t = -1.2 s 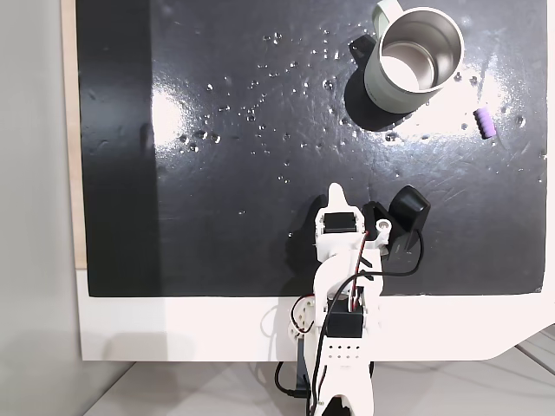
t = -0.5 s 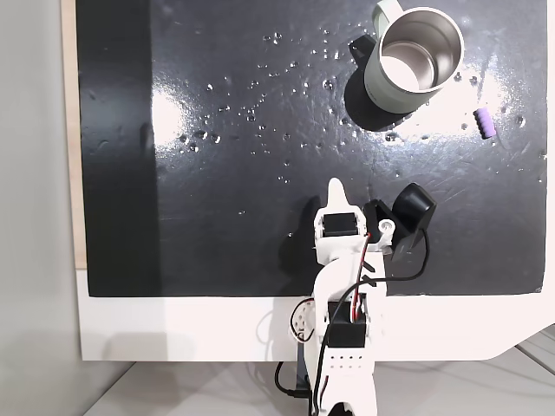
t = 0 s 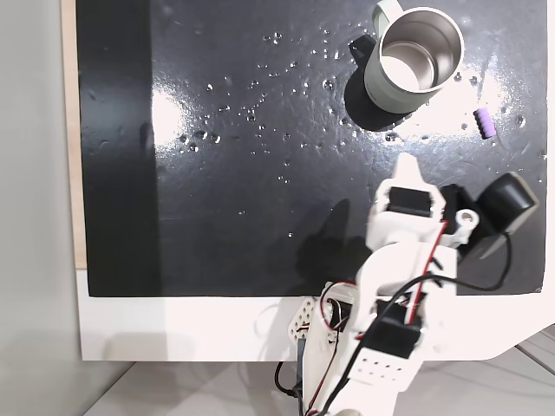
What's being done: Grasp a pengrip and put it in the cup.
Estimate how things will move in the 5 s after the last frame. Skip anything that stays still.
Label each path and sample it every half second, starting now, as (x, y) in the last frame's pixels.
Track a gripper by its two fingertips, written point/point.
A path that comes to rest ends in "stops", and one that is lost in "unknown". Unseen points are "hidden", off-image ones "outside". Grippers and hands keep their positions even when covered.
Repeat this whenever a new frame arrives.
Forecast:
purple pen grip: (485, 123) (485, 123) (485, 123) (485, 123) (485, 123) (485, 123) (485, 124) (489, 120) (489, 88) (446, 56) (417, 63)
gripper: (414, 152)/(414, 152) (493, 146)/(496, 143) (506, 144)/(526, 116) (508, 138)/(534, 105) (495, 132)/(520, 98) (484, 134)/(506, 102) (483, 133)/(488, 127) (486, 132)/(488, 129) (506, 88)/(508, 84) (443, 60)/(445, 57) (423, 66)/(446, 25)

